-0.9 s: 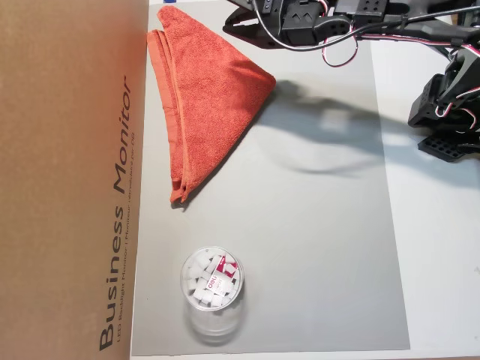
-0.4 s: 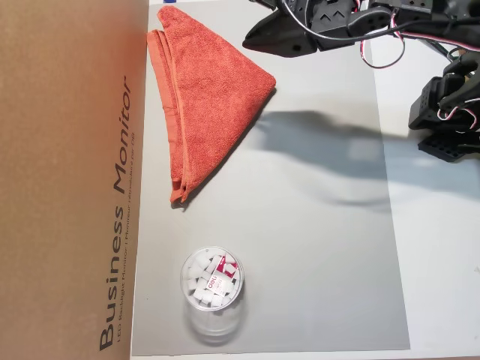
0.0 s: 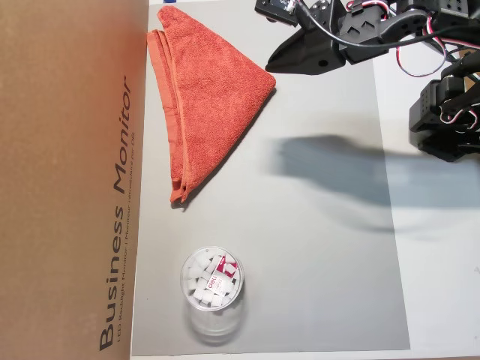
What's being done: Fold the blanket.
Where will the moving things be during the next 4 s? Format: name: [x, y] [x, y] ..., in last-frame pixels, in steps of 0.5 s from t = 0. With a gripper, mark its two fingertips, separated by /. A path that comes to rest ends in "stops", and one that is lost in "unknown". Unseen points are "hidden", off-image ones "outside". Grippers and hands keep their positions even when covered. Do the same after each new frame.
gripper: [266, 68]/[266, 67] [302, 89]/[302, 89] [325, 100]/[325, 100] [338, 111]/[338, 110] [340, 117]/[340, 117] [340, 126]/[340, 126] [344, 129]/[344, 128] [352, 131]/[352, 131] [352, 131]/[352, 131]

